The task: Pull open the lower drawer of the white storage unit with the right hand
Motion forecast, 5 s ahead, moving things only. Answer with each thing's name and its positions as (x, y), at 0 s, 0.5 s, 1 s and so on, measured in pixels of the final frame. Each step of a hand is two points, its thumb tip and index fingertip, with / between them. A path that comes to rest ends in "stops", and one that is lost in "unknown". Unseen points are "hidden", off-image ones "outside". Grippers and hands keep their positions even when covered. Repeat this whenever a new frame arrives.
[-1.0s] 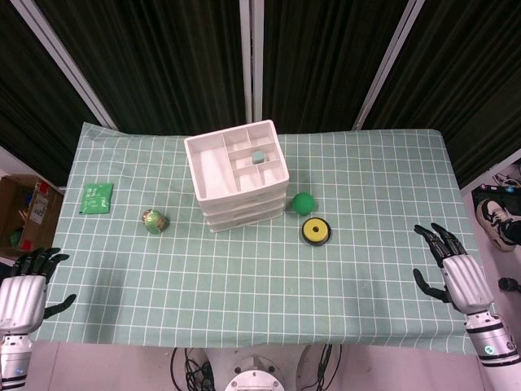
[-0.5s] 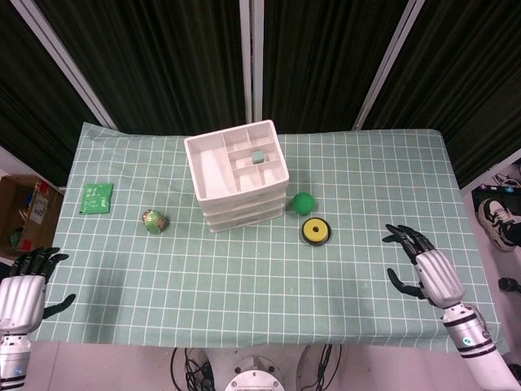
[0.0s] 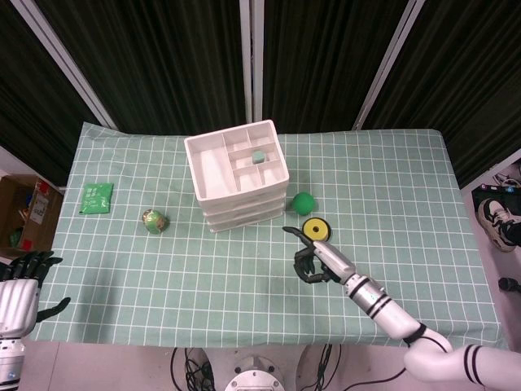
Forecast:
clear plastic drawer: (243, 205) (243, 205) (241, 205) (238, 206) (239, 214) (239, 216) (239, 218) (242, 229) (245, 236) stops
left robot hand: (69, 299)/(62, 260) (65, 298)/(58, 259) (64, 298)/(56, 259) (64, 300)/(55, 261) (64, 301)/(56, 262) (65, 301)/(57, 262) (64, 302)/(56, 263) (66, 300)/(58, 262) (67, 300)/(59, 261) (64, 304)/(54, 266) (59, 307)/(47, 270)
right robot hand: (296, 262)/(283, 228) (251, 245)/(241, 216) (243, 240)/(233, 215) (238, 240)/(228, 219) (245, 251)/(232, 230) (265, 247)/(249, 221) (276, 239)/(260, 218) (281, 250)/(263, 239) (289, 257)/(269, 240) (291, 252)/(266, 223) (243, 220)/(265, 206)

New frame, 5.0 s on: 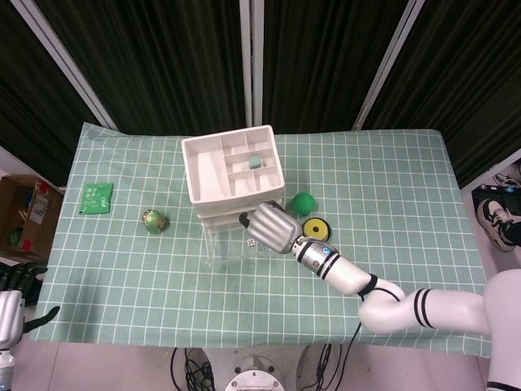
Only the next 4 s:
small metal piece: hidden hidden hidden hidden hidden hidden (246, 241) (253, 282) (253, 294)
right robot hand: (243, 220)/(265, 206) (239, 226)/(257, 209) (235, 227)/(252, 210) (232, 227)/(247, 210) (235, 224)/(245, 212) (222, 235)/(235, 218) (237, 257)/(252, 242) (240, 297)/(256, 280) (225, 299)/(260, 283)

